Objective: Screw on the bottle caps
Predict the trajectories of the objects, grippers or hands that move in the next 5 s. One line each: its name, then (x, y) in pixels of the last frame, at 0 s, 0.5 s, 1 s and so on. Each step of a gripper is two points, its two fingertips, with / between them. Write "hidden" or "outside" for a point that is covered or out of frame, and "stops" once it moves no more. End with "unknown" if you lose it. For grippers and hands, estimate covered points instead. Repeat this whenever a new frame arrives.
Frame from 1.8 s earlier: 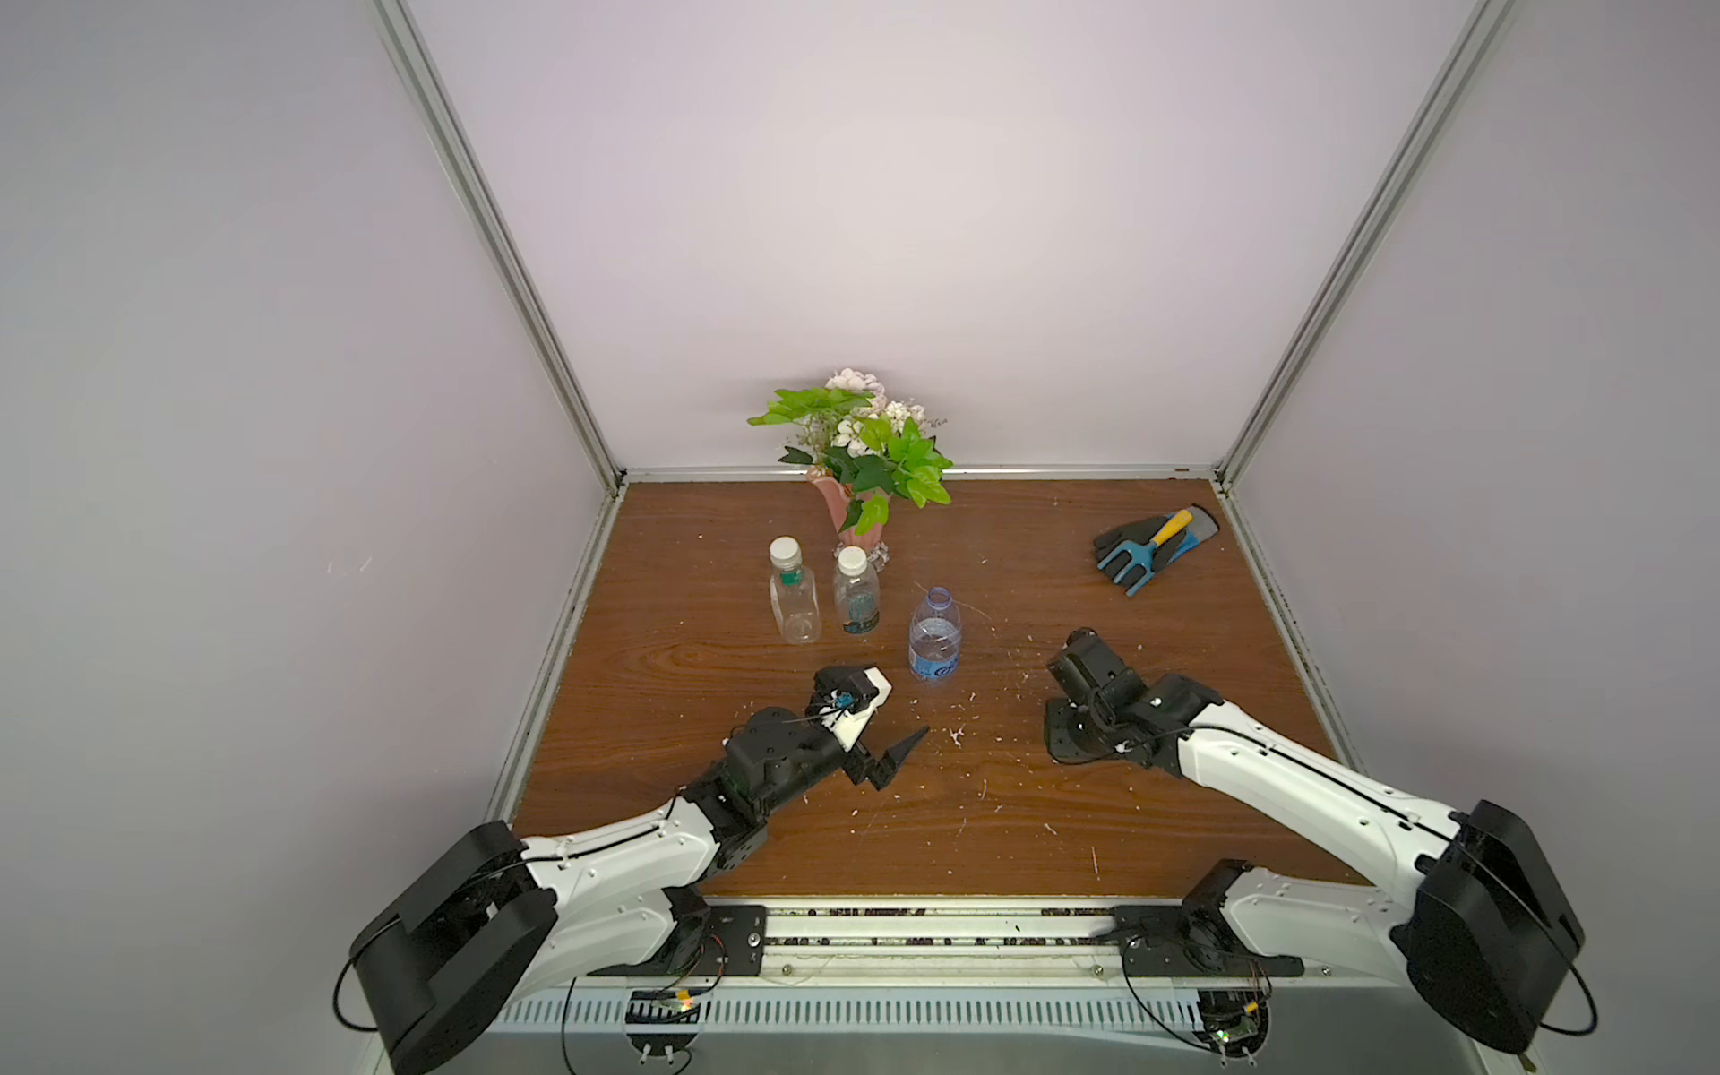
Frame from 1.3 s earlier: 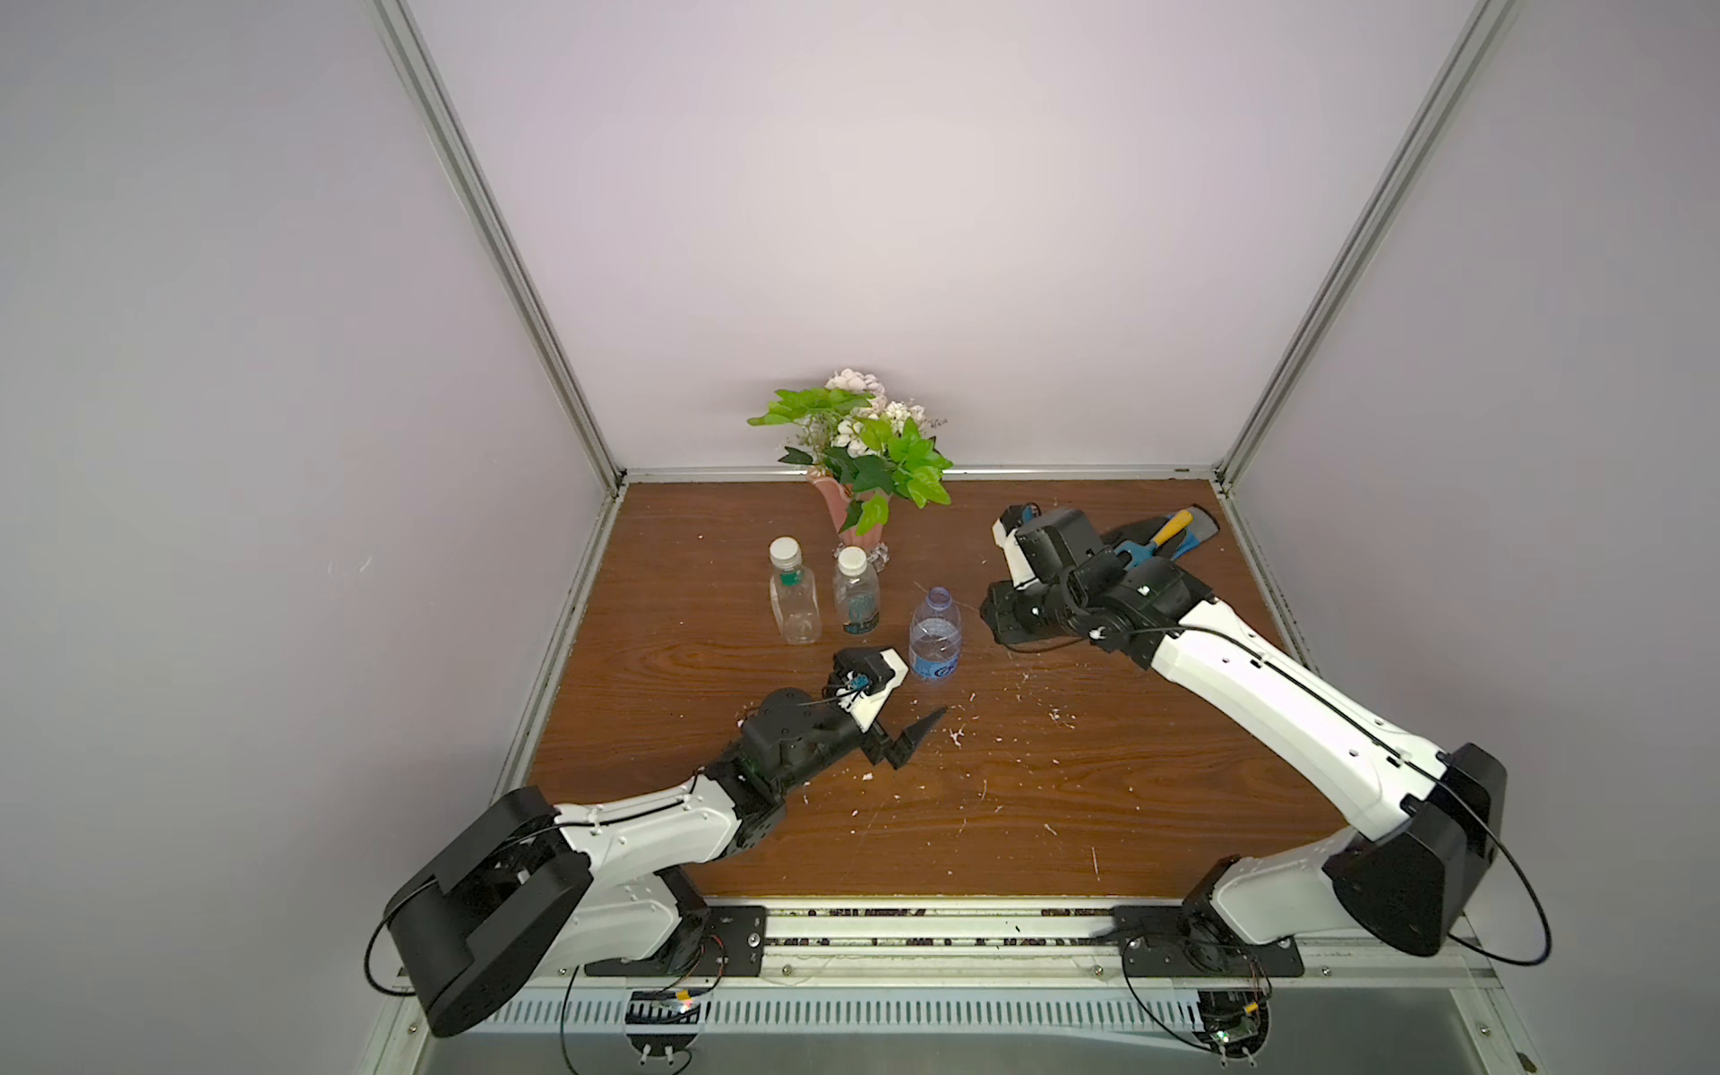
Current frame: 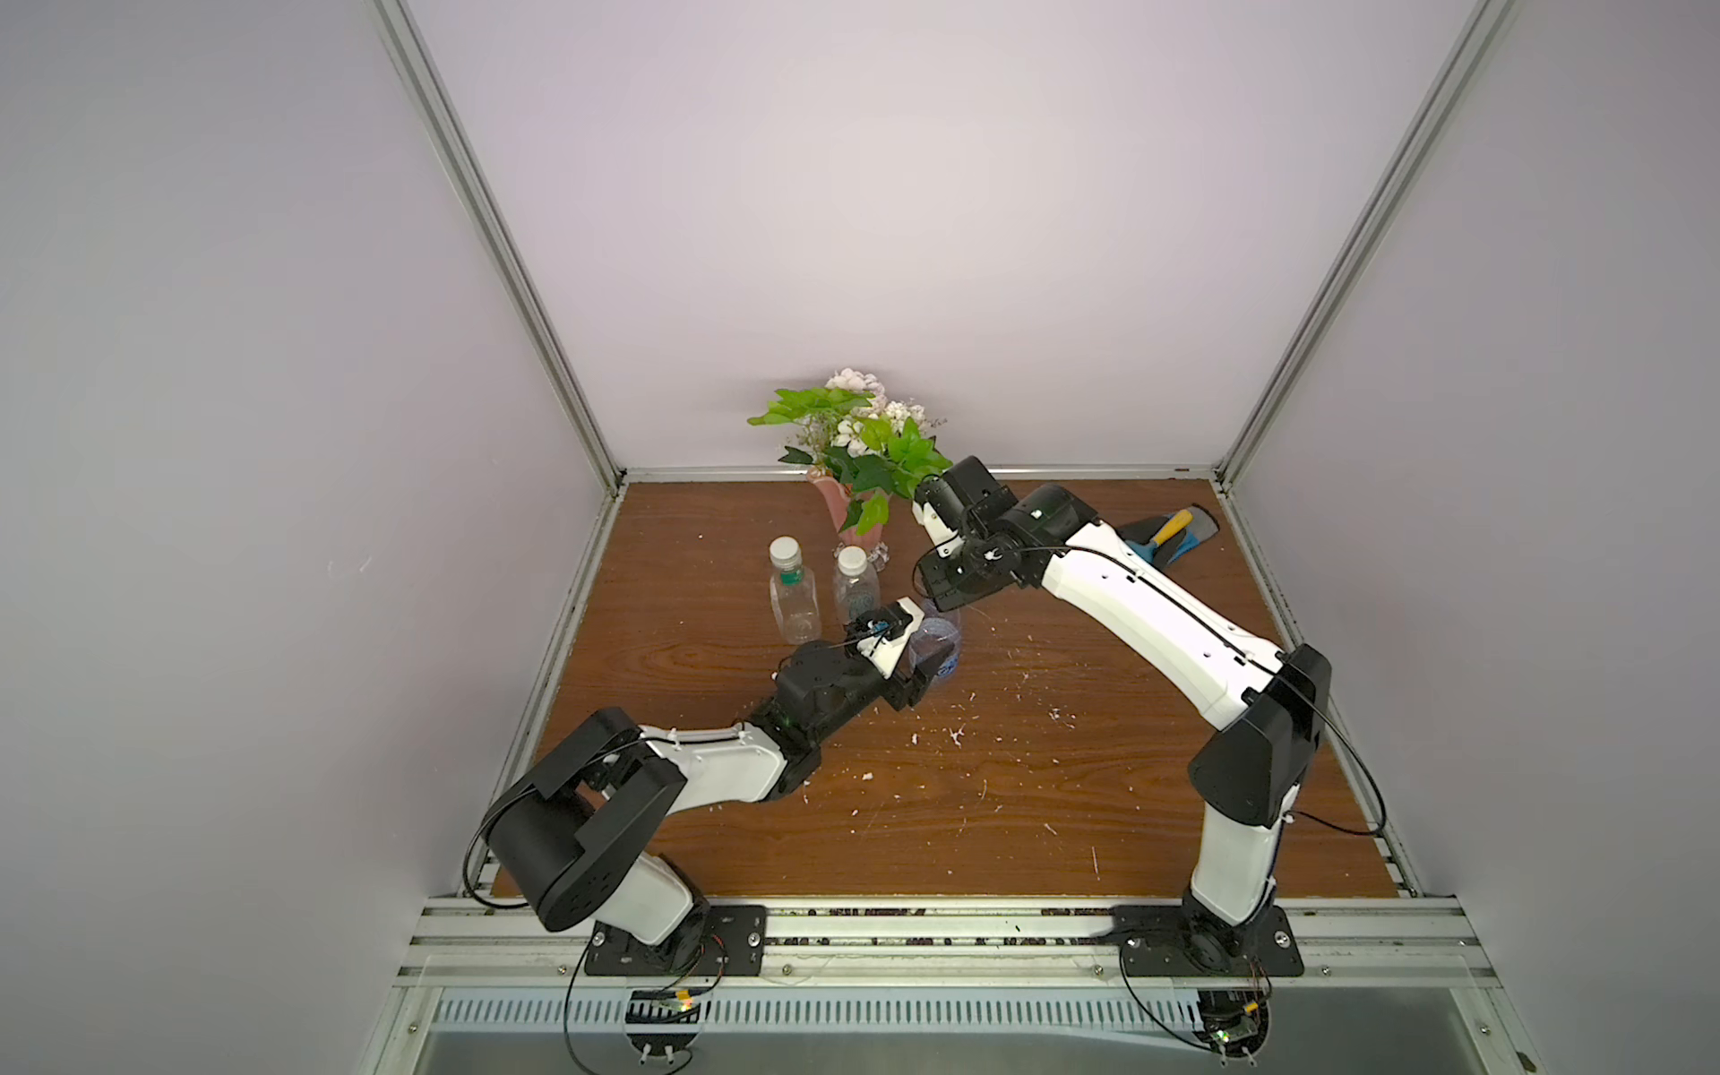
robot's right gripper: (932, 588)/(950, 581) (930, 593)/(948, 585) (929, 593)/(947, 586) (928, 594)/(948, 586) (926, 599)/(948, 589) (925, 599)/(950, 587) (918, 591)/(955, 574) (919, 578)/(964, 559) (939, 586)/(987, 567) (940, 589)/(987, 569) (947, 600)/(994, 581)

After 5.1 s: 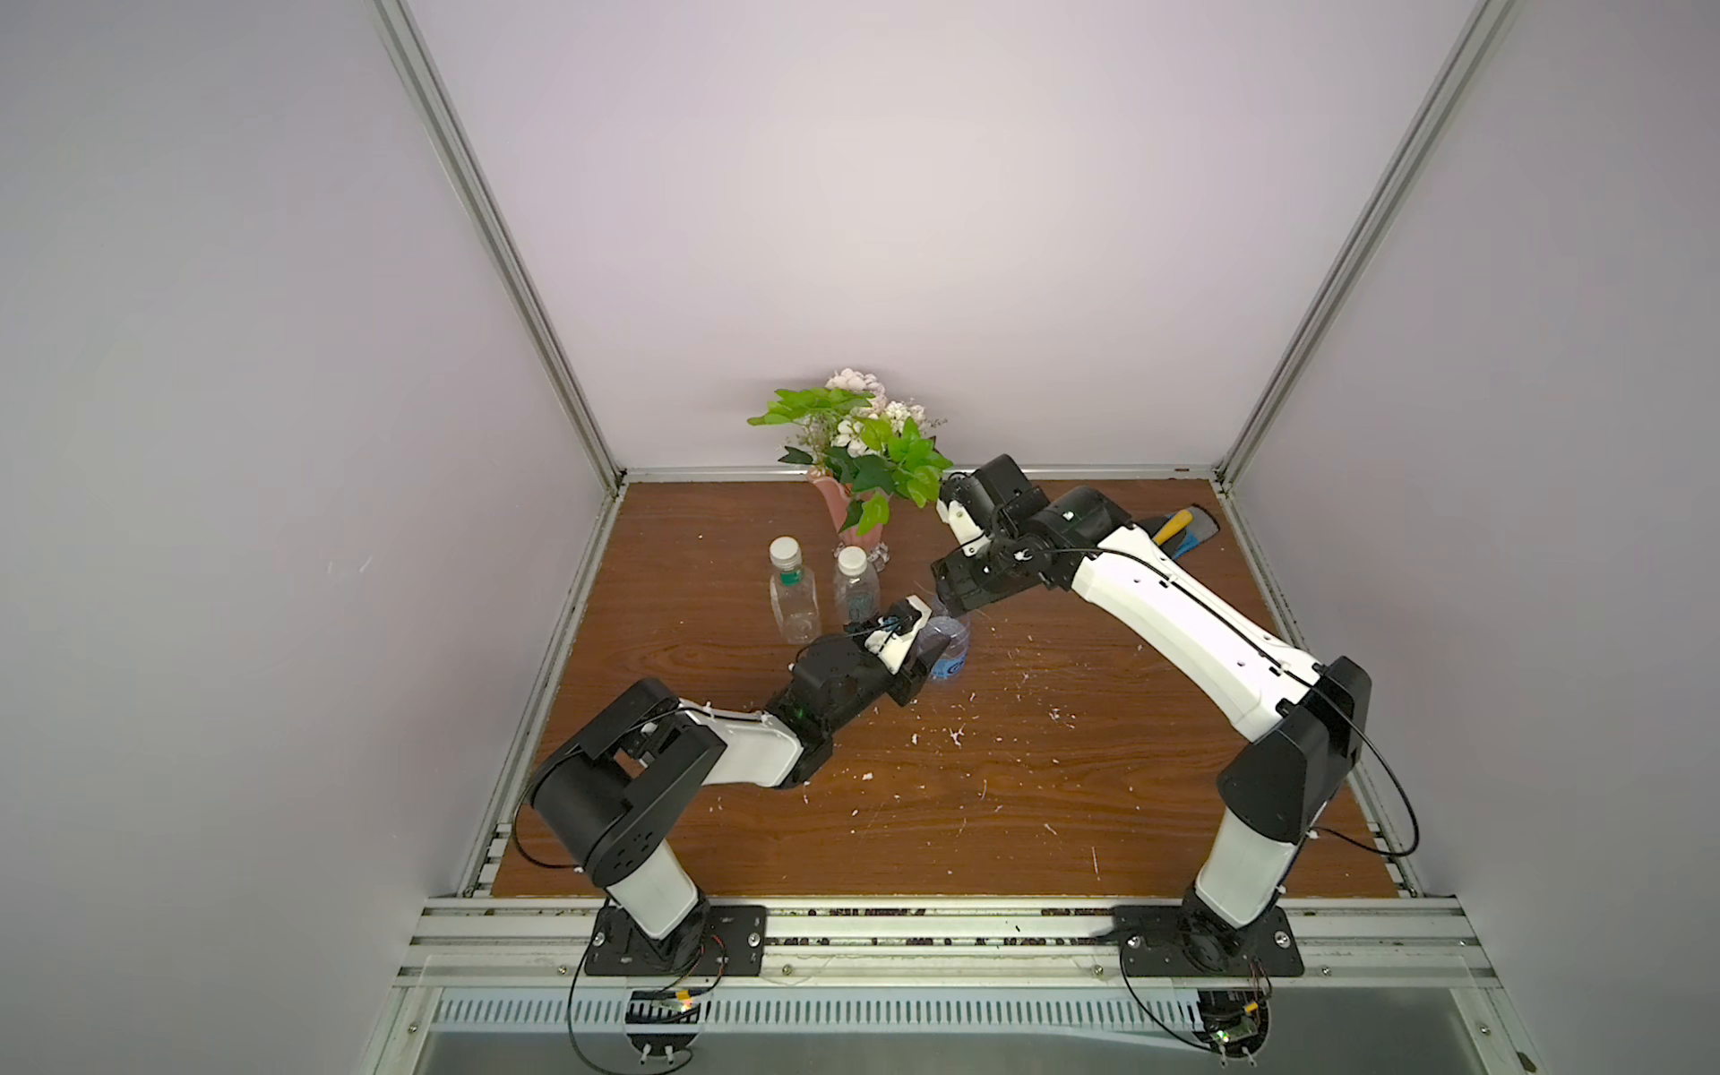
robot's right gripper: (940, 592)/(987, 574) (934, 577)/(980, 558) (962, 593)/(1008, 572) (976, 592)/(1023, 572) (977, 597)/(1024, 577) stops

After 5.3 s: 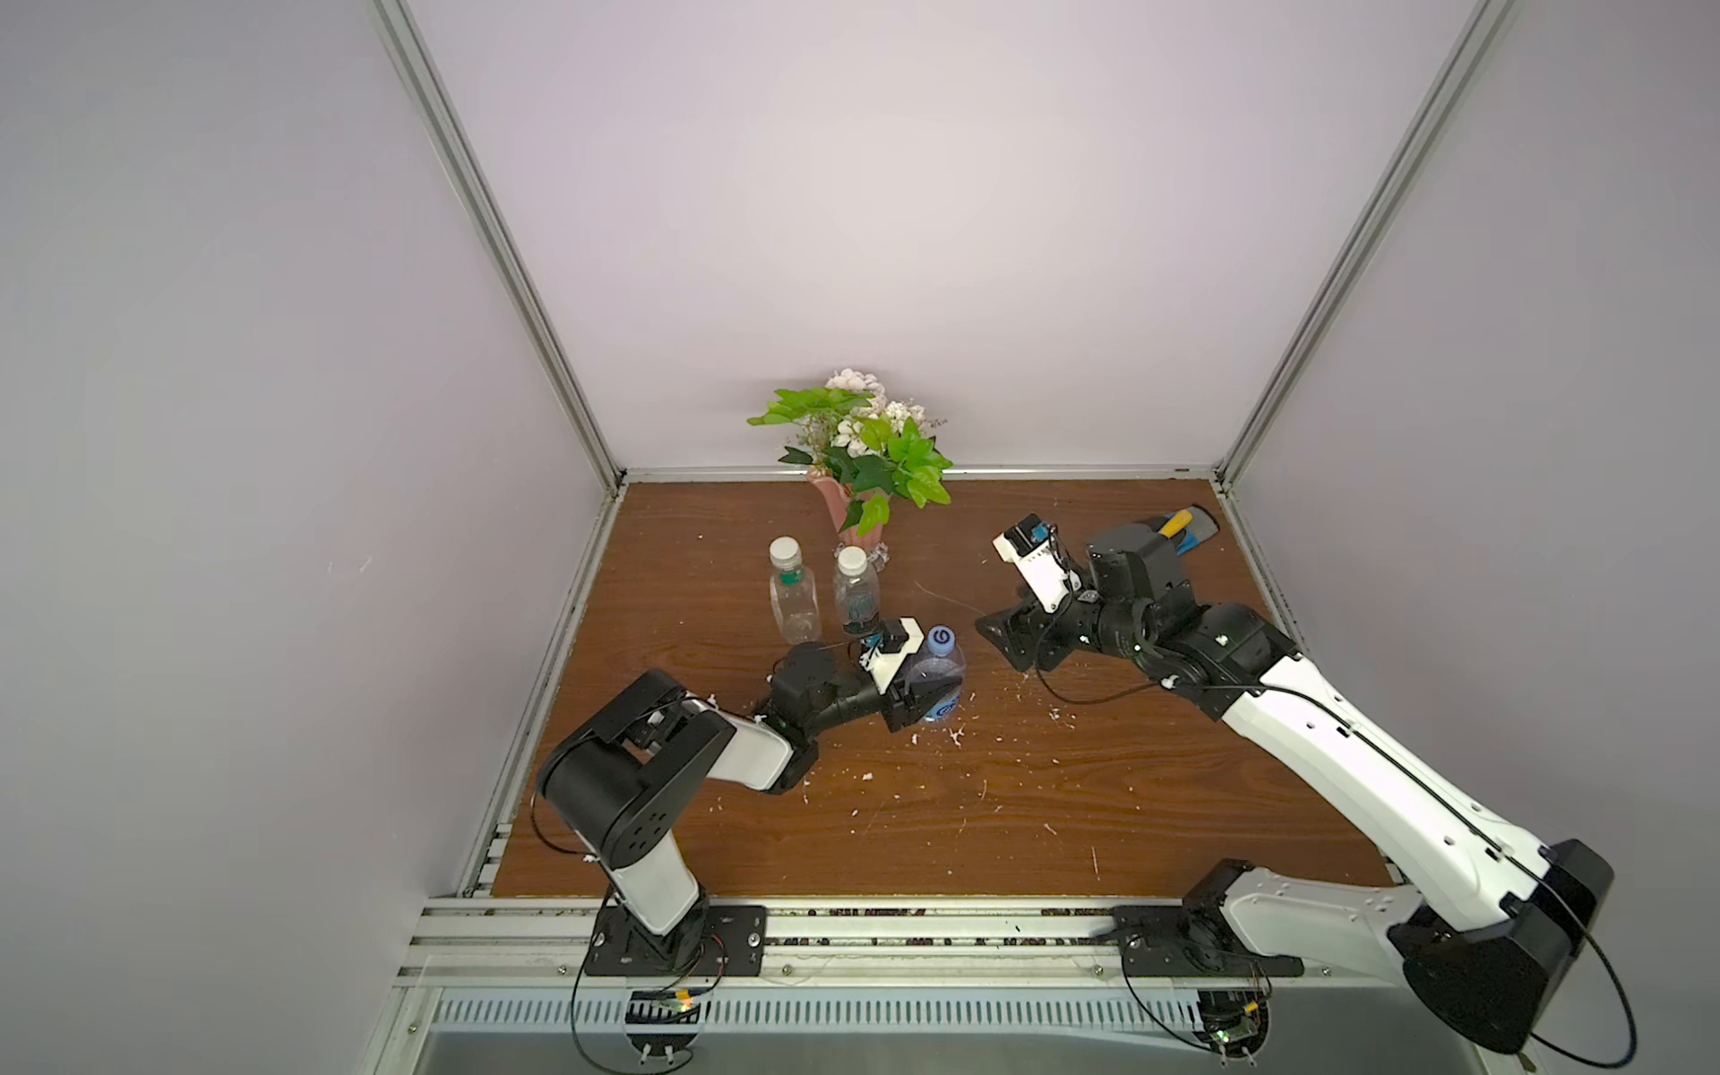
blue-tinted plastic bottle: (935, 677) (924, 716) (919, 739) stops
blue bottle cap: (941, 637) (929, 677) (927, 707) stops
robot's left gripper: (942, 649)/(957, 680) (933, 693)/(945, 724) (933, 717)/(944, 750) stops
robot's right gripper: (977, 623)/(1015, 591) (974, 709)/(977, 650) (944, 735)/(934, 685) (934, 726)/(925, 683) (932, 726)/(924, 691) (931, 727)/(924, 695) (930, 727)/(924, 698) stops

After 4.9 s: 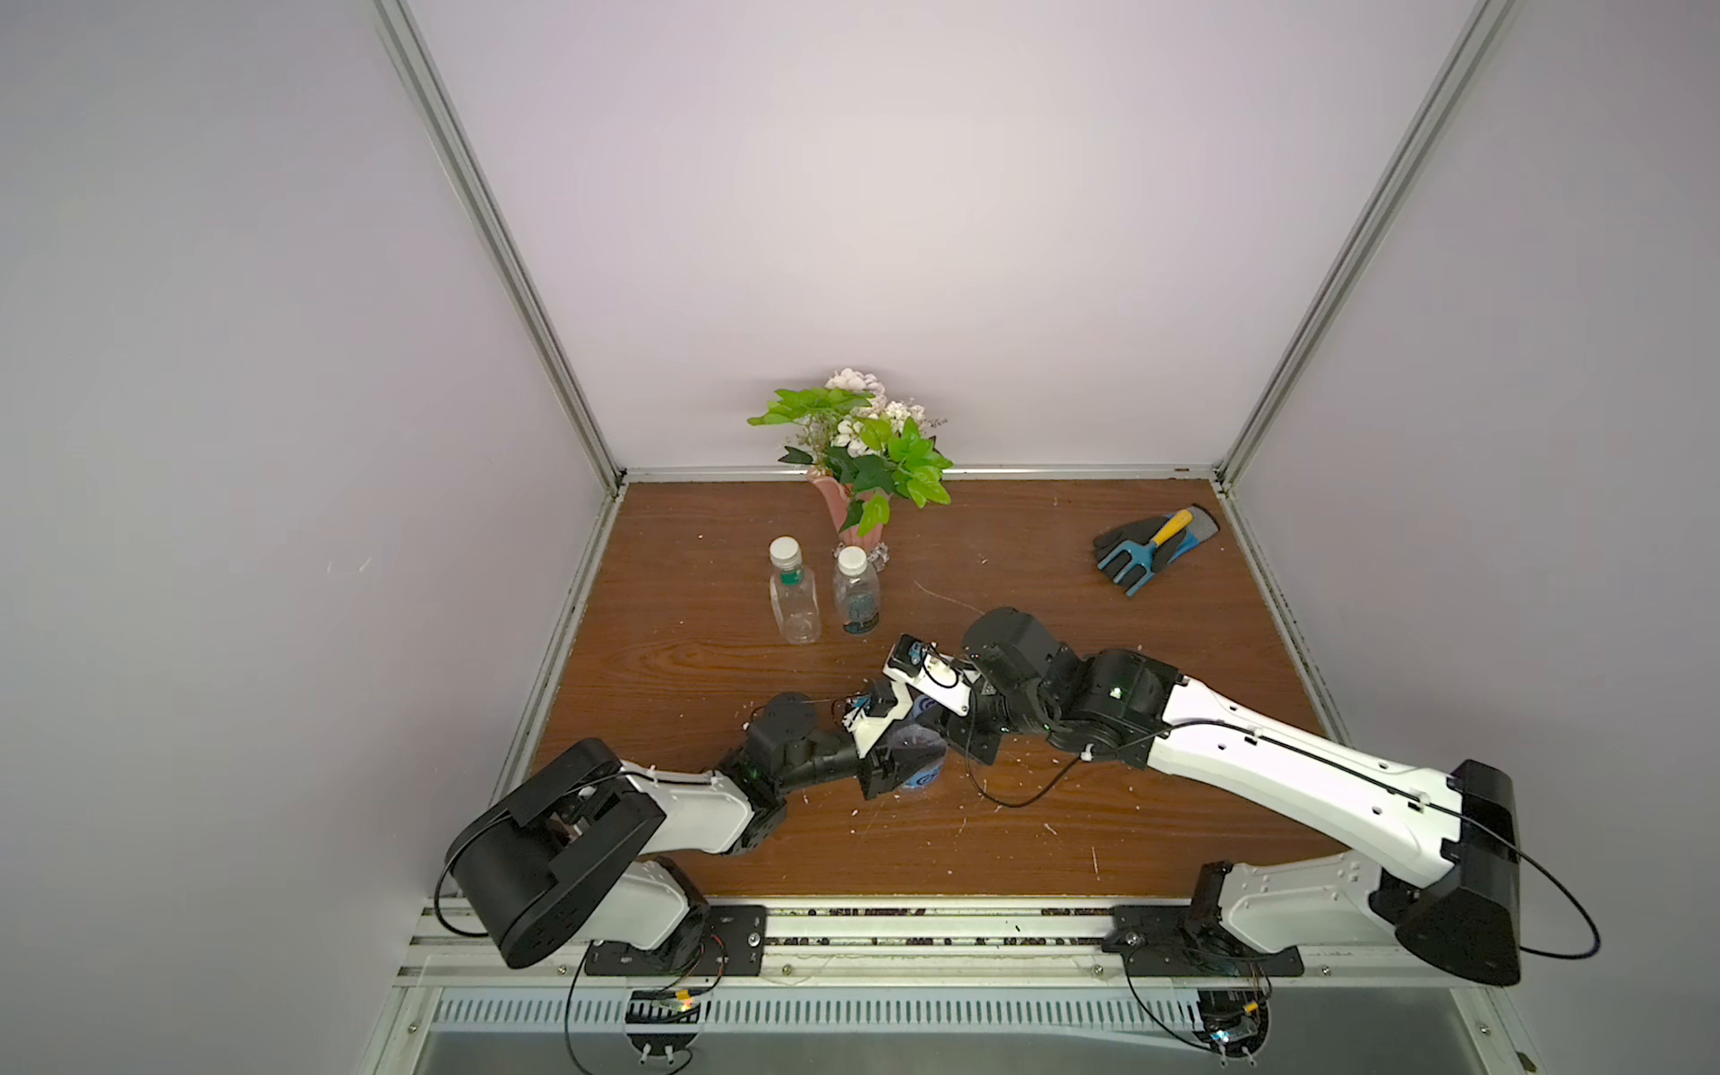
robot's left gripper: (930, 717)/(942, 749) (928, 715)/(941, 747) (928, 715)/(941, 746) (931, 712)/(944, 744) (949, 733)/(954, 769) (954, 745)/(956, 783) (959, 744)/(960, 783) (959, 744)/(960, 783) (959, 742)/(960, 781) (950, 724)/(957, 760) (935, 697)/(950, 724)
robot's right gripper: (918, 727)/(926, 705) (911, 721)/(927, 705) (911, 720)/(930, 709) (898, 720)/(950, 683) (959, 800)/(966, 707) (956, 775)/(941, 706) (958, 761)/(946, 707) (956, 762)/(949, 729) (955, 761)/(951, 734) (950, 736)/(956, 712) (937, 699)/(955, 688)

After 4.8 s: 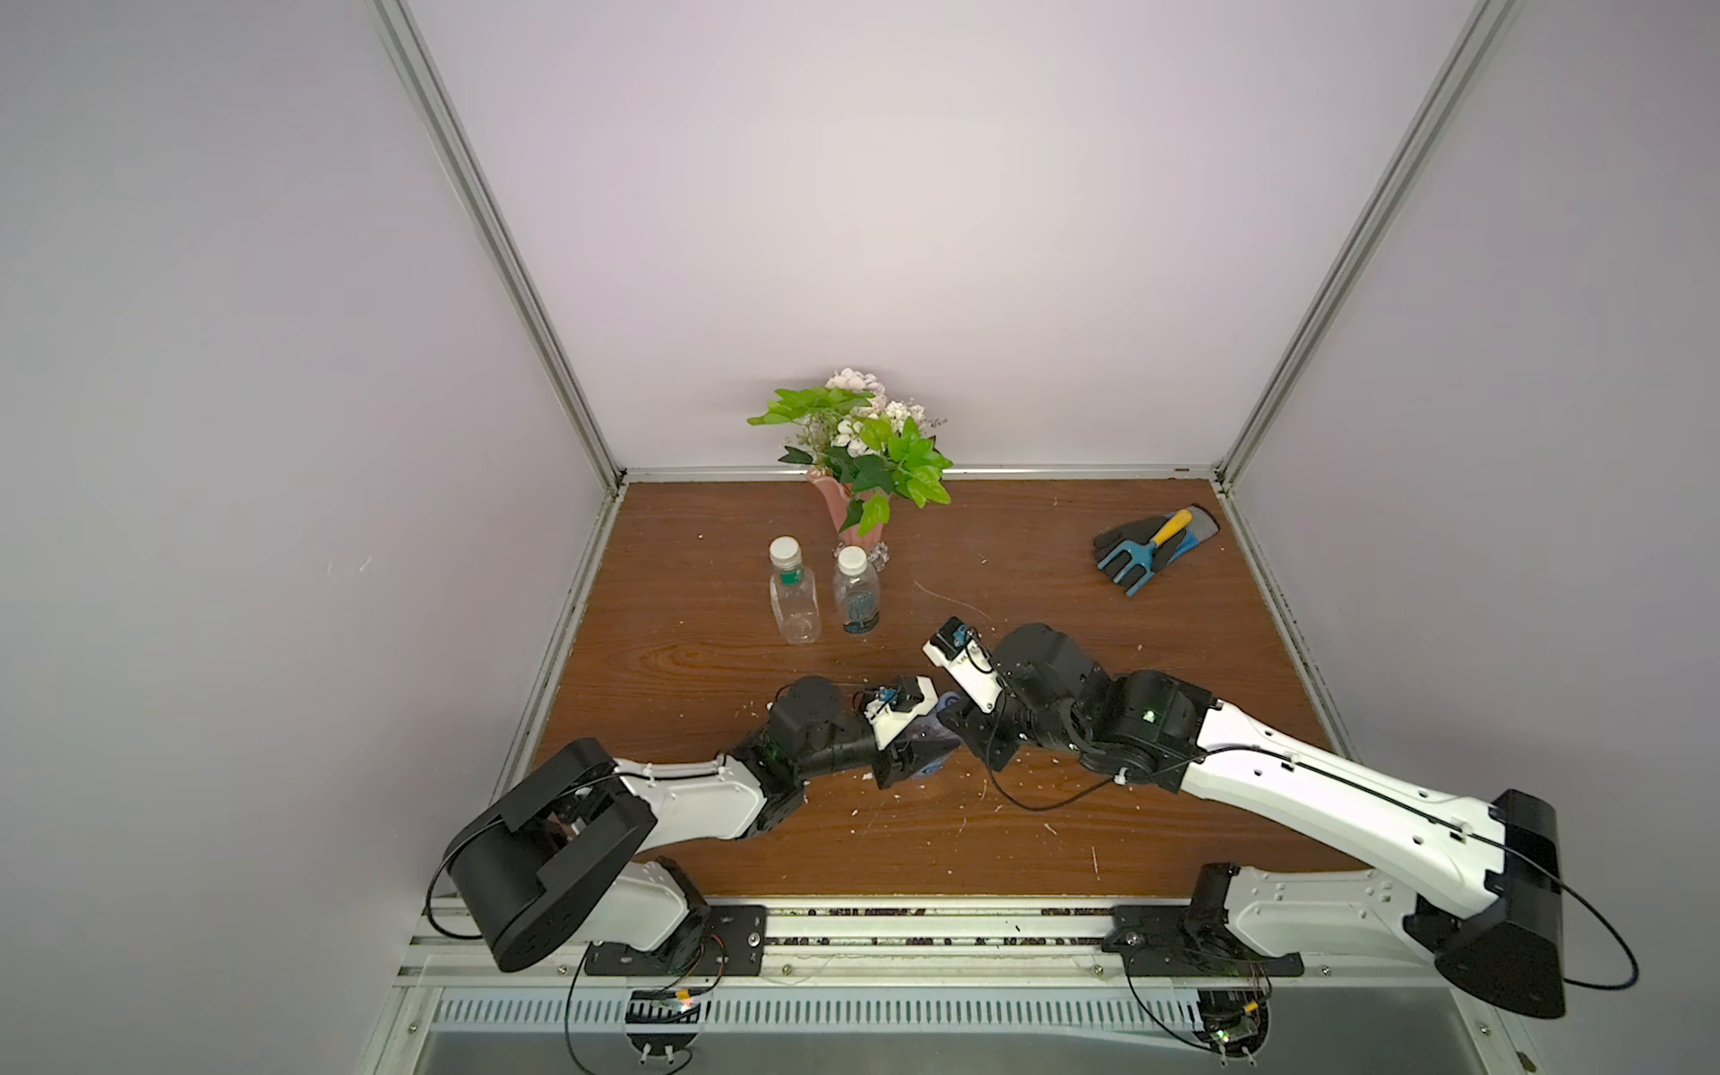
blue-tinted plastic bottle: (933, 736) (928, 731) (938, 739) (936, 766) (935, 766) (924, 751) (915, 744) (918, 750) (930, 769) stops
blue bottle cap: (954, 707) hidden (965, 709) (968, 744) (965, 746) (951, 723) hidden hidden (960, 748) (964, 764) (959, 766)
robot's left gripper: (943, 706)/(954, 737) (927, 688)/(948, 719) (939, 689)/(959, 764) (963, 734)/(957, 816) (966, 737)/(966, 796) (947, 721)/(956, 756) (912, 696)/(934, 720) (932, 710)/(951, 747) (953, 747)/(961, 792) stops
robot's right gripper: (942, 712)/(957, 696) (933, 692)/(952, 684) (956, 717)/(967, 696) (970, 763)/(968, 735) (964, 756)/(962, 728) (948, 727)/(955, 702) (916, 687)/(932, 676) (941, 712)/(966, 666) (974, 781)/(971, 730) (970, 779)/(966, 734) (962, 774)/(960, 747)

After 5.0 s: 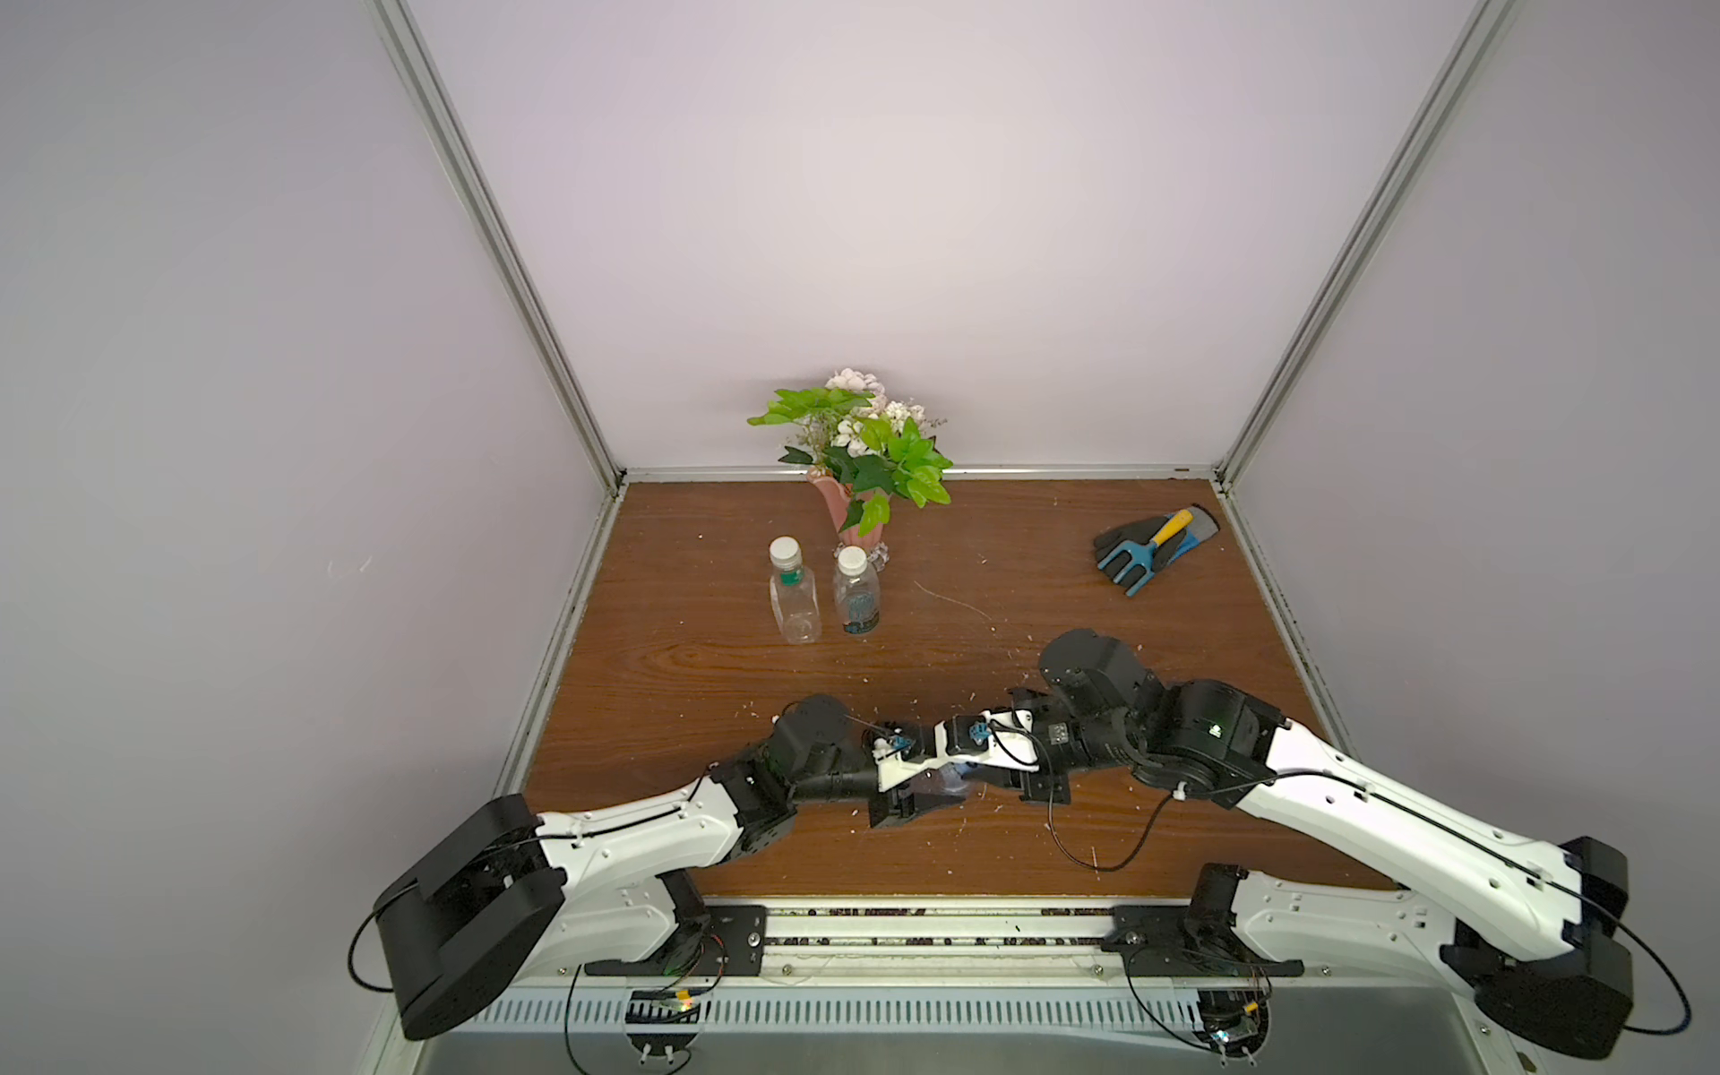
blue-tinted plastic bottle: (927, 779) (916, 769) (911, 720) (911, 712) (911, 709) (911, 712) (962, 680) (957, 605) (928, 597) (915, 593) (914, 591)
blue bottle cap: (959, 766) (949, 744) (933, 685) (930, 675) (930, 672) (933, 672) (986, 640) (973, 564) (934, 557) (917, 551) (914, 548)
robot's left gripper: (955, 751)/(961, 795) (928, 734)/(944, 773) (915, 687)/(939, 718) (916, 681)/(942, 711) (917, 681)/(943, 712) (919, 679)/(953, 722) (918, 675)/(956, 743) (823, 637)/(888, 672) (783, 638)/(854, 661) stops
robot's right gripper: (962, 774)/(960, 747) (936, 743)/(946, 724) (954, 707)/(990, 680) (927, 713)/(971, 687) (908, 693)/(948, 671) (909, 676)/(928, 665) (964, 642)/(984, 630) (955, 568)/(976, 560) (917, 559)/(936, 551) (899, 555)/(928, 543) (888, 556)/(930, 537)

